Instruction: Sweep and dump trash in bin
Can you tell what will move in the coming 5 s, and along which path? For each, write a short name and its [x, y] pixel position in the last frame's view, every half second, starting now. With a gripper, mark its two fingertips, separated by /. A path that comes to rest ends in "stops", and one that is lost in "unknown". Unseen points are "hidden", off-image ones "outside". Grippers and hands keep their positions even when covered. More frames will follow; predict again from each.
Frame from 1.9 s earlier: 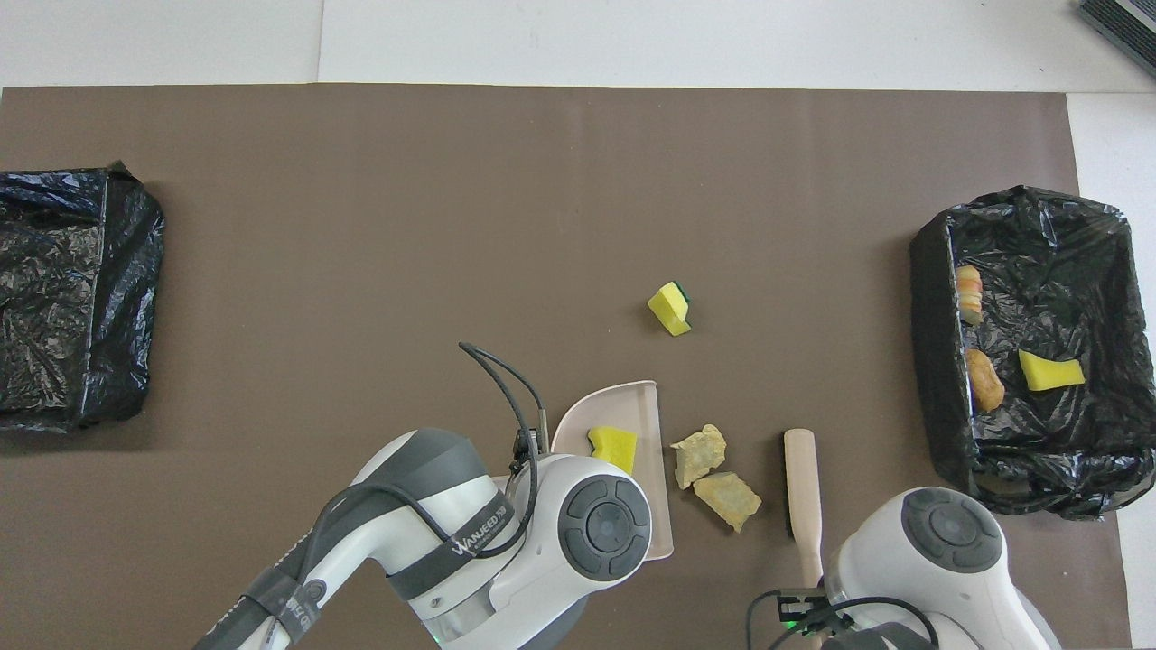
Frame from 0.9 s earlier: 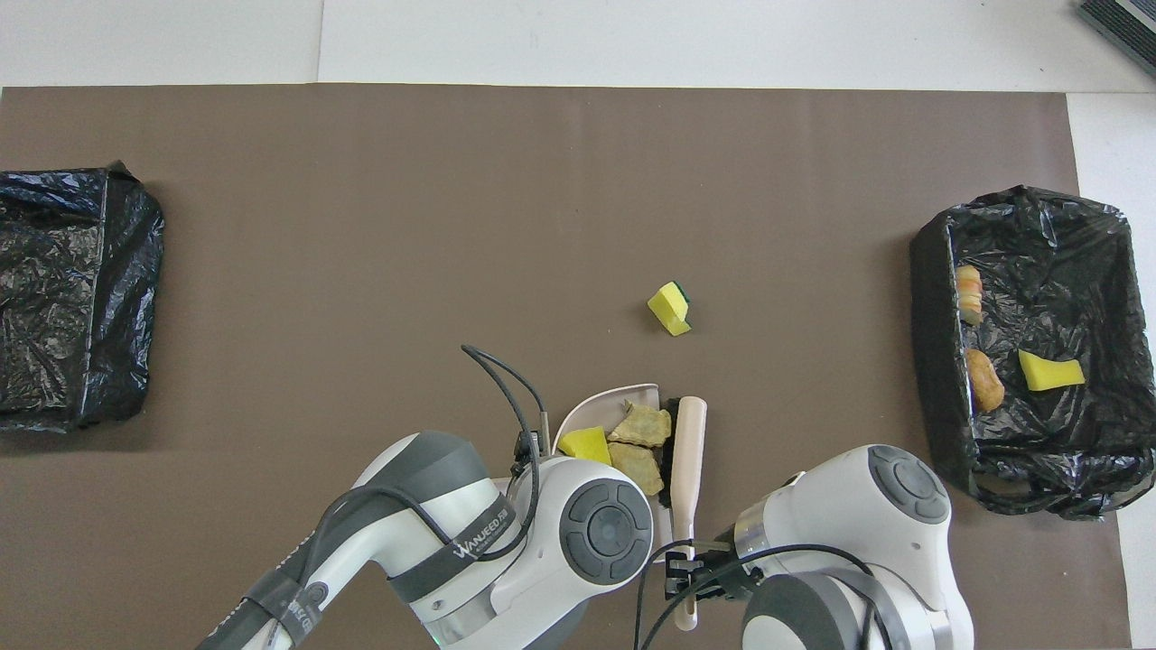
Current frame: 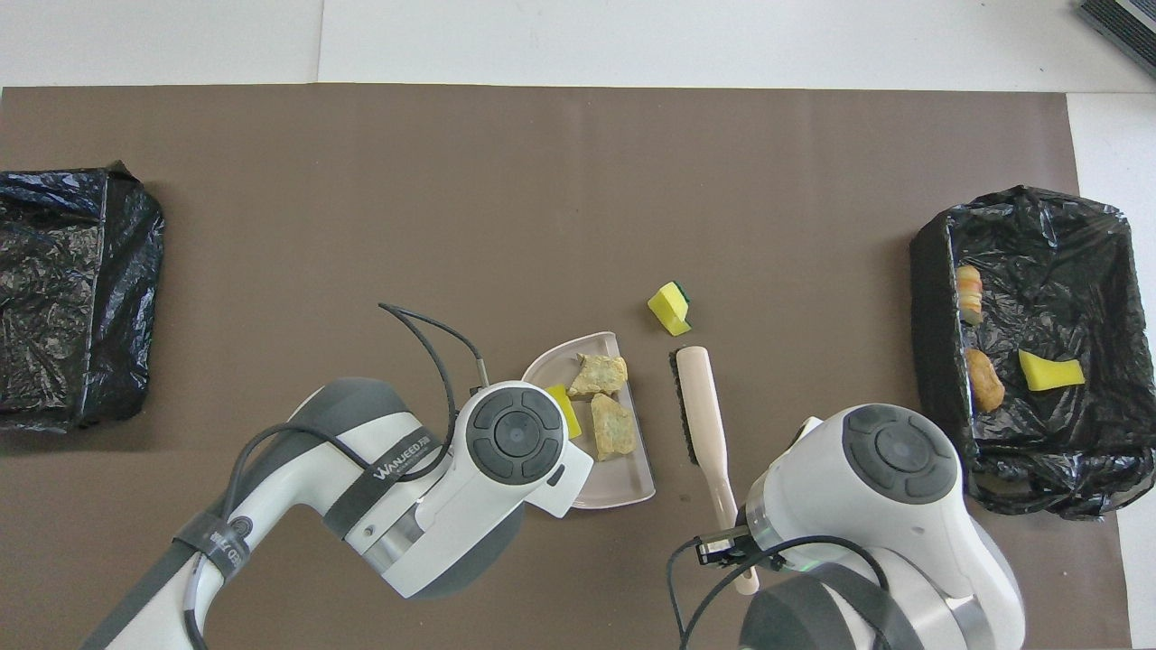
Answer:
beige dustpan: [571, 430] [556, 363] [558, 363] [558, 369] [554, 374] [549, 375] [538, 376] [493, 369] [371, 346] [180, 315] [32, 290]
beige hand brush: [713, 462] [769, 318] [741, 301] [676, 348] [619, 395] [644, 387] [670, 376] [709, 356] [702, 372] [621, 437] [573, 481]
yellow sponge piece: [558, 412] [538, 350] [542, 350] [542, 358] [531, 367] [526, 374] [515, 379] [467, 375] [345, 359] [158, 340] hidden
yellow and green sponge piece: [670, 307] [670, 307] [669, 307] [632, 335] [582, 384] [595, 381] [594, 380] [549, 374] [425, 347] [227, 307] [62, 282]
pale irregular bread piece: [600, 374] [578, 311] [578, 311] [577, 319] [551, 350] [561, 347] [558, 345] [515, 337] [396, 313] [205, 279] [43, 249]
striped croissant piece: [612, 426] [596, 359] [598, 361] [595, 369] [562, 404] [561, 406] [550, 406] [502, 401] [382, 384] [201, 359] [41, 334]
robot's left gripper: [498, 465]/[493, 441] [484, 405]/[476, 382] [488, 404]/[479, 382] [486, 412]/[478, 390] [483, 414]/[476, 392] [478, 403]/[474, 380] [473, 400]/[471, 377] [423, 377]/[423, 354] [292, 366]/[293, 341] [89, 358]/[84, 333] outside
robot's right gripper: [742, 554]/[721, 558] [828, 385]/[810, 396] [787, 348]/[771, 358] [715, 409]/[700, 418] [656, 466]/[638, 473] [698, 443]/[681, 452] [714, 440]/[696, 450] [774, 418]/[754, 427] [737, 455]/[715, 459] [627, 533]/[605, 532] [584, 568]/[562, 569]

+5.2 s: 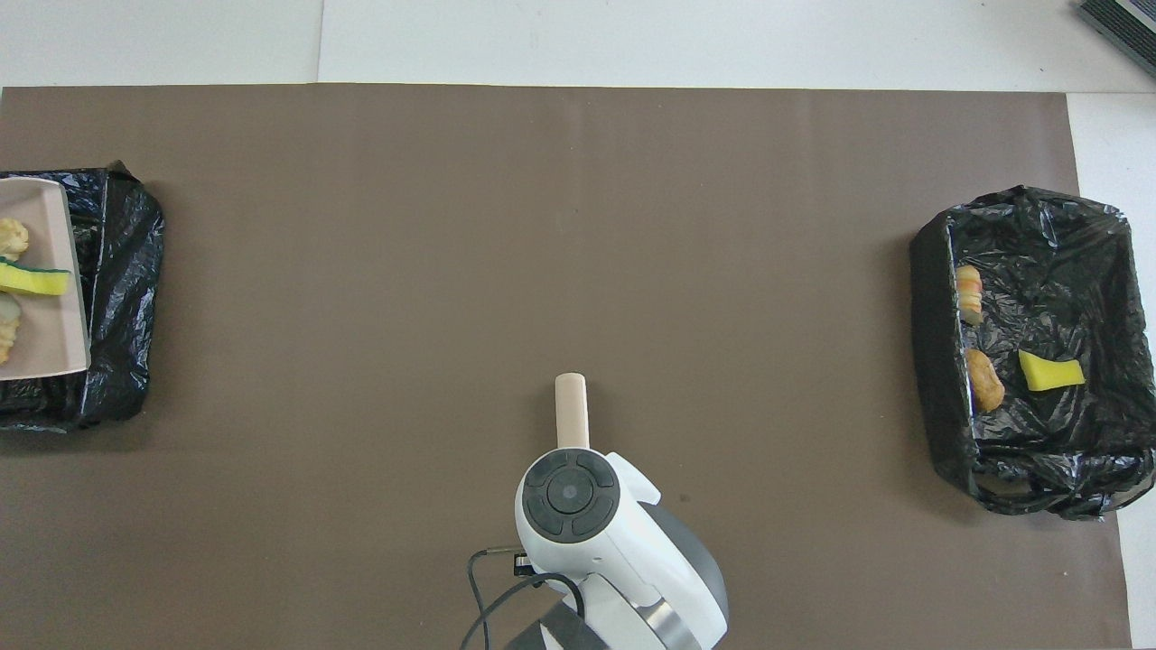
beige dustpan: [4, 283] [0, 307] hidden hidden hidden hidden [90, 258] [265, 242] [440, 249] [521, 271] [563, 278]
beige hand brush: [573, 487] [569, 504] [562, 509] stops
yellow and green sponge piece: [25, 278] [2, 329] [29, 338] [30, 332] [31, 330] [35, 328] [36, 327] hidden [36, 327] stops
pale irregular bread piece: [5, 240] hidden [5, 294] [3, 302] [2, 303] [2, 299] [2, 298] hidden [2, 298] stops
striped croissant piece: [0, 327] hidden [1, 385] [29, 382] [36, 381] [36, 381] [36, 381] [36, 381] hidden [36, 381] [36, 381]
robot's left gripper: outside outside outside outside outside outside outside [162, 279]/[154, 253] [384, 316]/[366, 299] [519, 344]/[496, 340] [576, 332]/[553, 330]
robot's right gripper: [590, 569]/[569, 570] [586, 585]/[565, 585] [576, 590]/[555, 591] [577, 583]/[557, 584] [574, 584]/[554, 586] [577, 582]/[550, 584] [611, 537]/[541, 536] [738, 375]/[667, 378] [885, 276]/[807, 281] [1049, 272]/[954, 270] outside/[1056, 293]

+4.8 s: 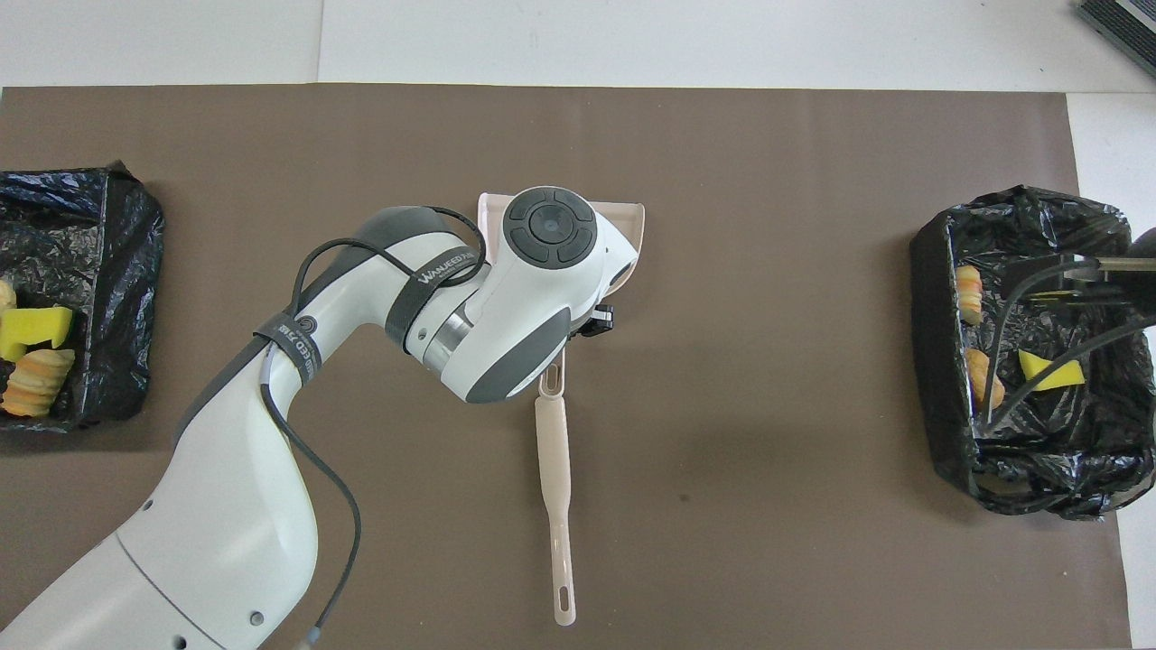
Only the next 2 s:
robot's left gripper: [569, 334]/[546, 333] [583, 328]/[549, 326] [527, 309]/[455, 309] [385, 342]/[303, 339] [224, 362]/[130, 355]
robot's right gripper: [1116, 290]/[1014, 283] outside/[1112, 320] outside outside/[1139, 358] outside/[1128, 358]

